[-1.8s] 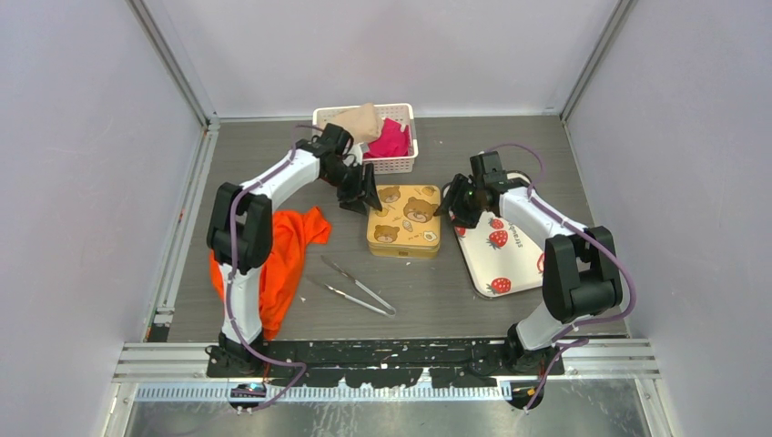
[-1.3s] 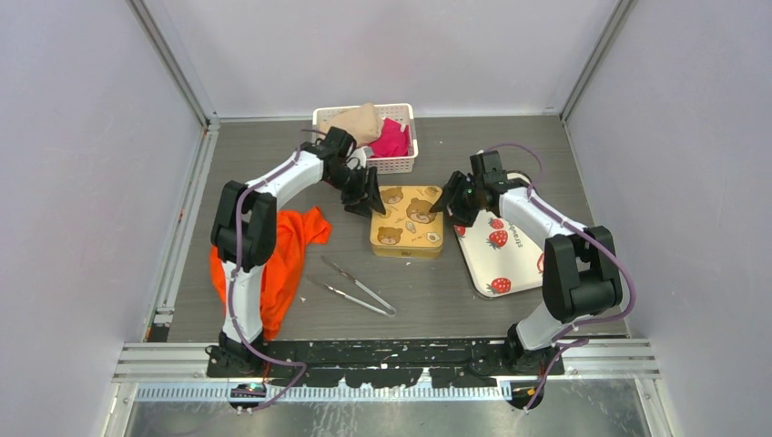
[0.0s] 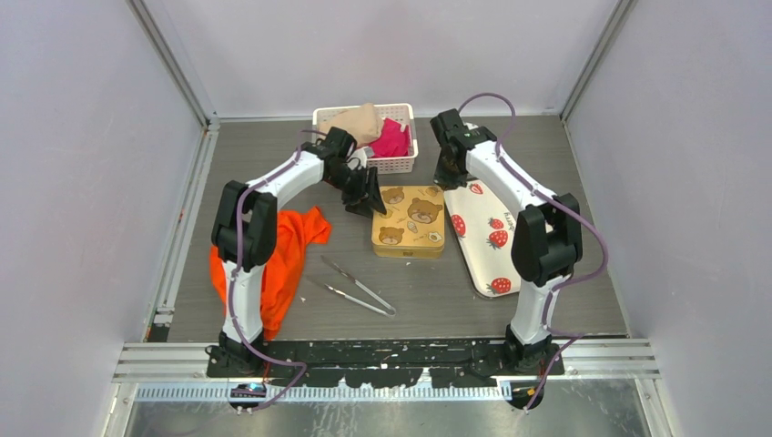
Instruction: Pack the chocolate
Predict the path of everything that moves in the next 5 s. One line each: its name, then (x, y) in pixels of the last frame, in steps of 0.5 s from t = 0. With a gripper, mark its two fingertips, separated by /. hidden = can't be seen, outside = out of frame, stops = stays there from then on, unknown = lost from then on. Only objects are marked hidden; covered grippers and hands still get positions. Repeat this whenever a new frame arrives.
robot's right gripper: (445, 188)/(445, 188) (442, 195)/(442, 195) (444, 182)/(444, 182) (437, 205)/(459, 213) (430, 203)/(451, 213) (428, 205)/(449, 215) (427, 208)/(447, 219) (426, 211)/(446, 222) (424, 218)/(443, 228) (423, 219)/(442, 229) (420, 212)/(439, 222)

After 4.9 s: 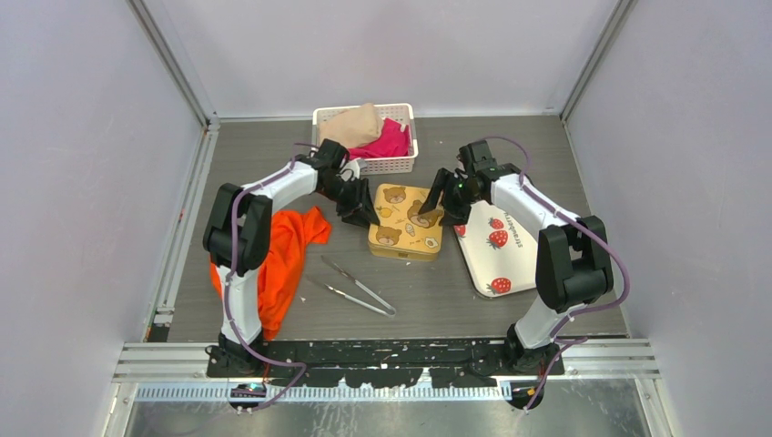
robot's right gripper: (421, 212)/(439, 222) (428, 209)/(450, 221) (422, 206)/(442, 218) (420, 201)/(440, 213) (419, 198)/(438, 210) (418, 195)/(437, 208) (418, 195)/(437, 208) (418, 195)/(437, 208) (418, 193)/(439, 206) (426, 178)/(429, 179) (421, 191)/(421, 191)

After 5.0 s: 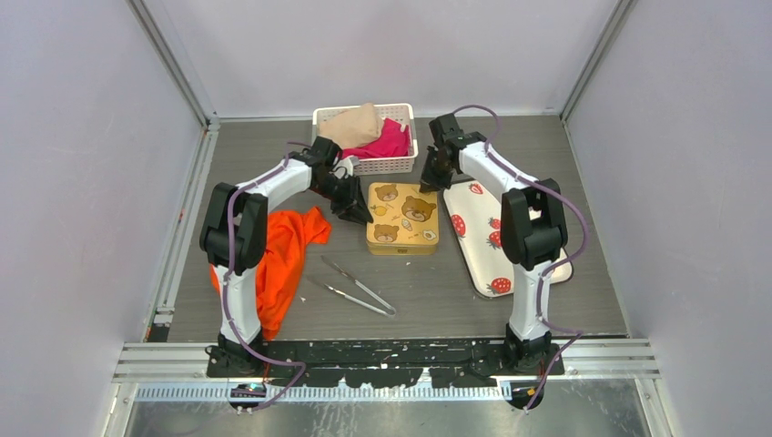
robot's left gripper: (368, 224)/(372, 222) (366, 224)/(371, 221) (359, 224)/(366, 221) (351, 219)/(362, 215) (346, 222)/(366, 215) (355, 226)/(369, 220) (356, 226)/(371, 219) (358, 222)/(363, 219) (356, 222)/(366, 217) (352, 189)/(358, 187) (369, 189)/(373, 188)
robot's right gripper: (421, 191)/(422, 191) (415, 193)/(415, 193) (411, 184)/(413, 184) (432, 203)/(452, 211) (417, 204)/(436, 215) (413, 205)/(432, 216) (407, 204)/(425, 215) (406, 204)/(424, 214) (414, 199)/(433, 208) (431, 175)/(431, 175) (421, 190)/(422, 190)

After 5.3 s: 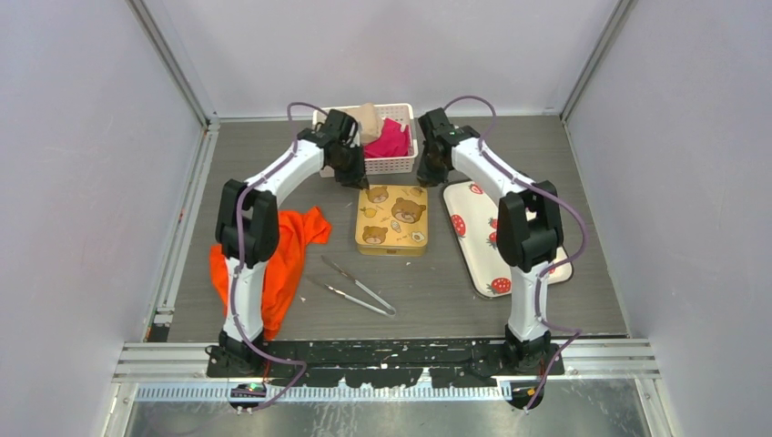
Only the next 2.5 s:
robot's left gripper: (363, 187)/(368, 186) (364, 193)/(369, 193) (360, 200)/(366, 200) (356, 214)/(363, 214) (288, 156)/(311, 155) (249, 201)/(275, 198)
robot's right gripper: (422, 185)/(423, 185) (417, 215)/(419, 216) (417, 206)/(421, 206) (412, 206)/(421, 208) (498, 148)/(534, 169) (561, 168)/(594, 201)

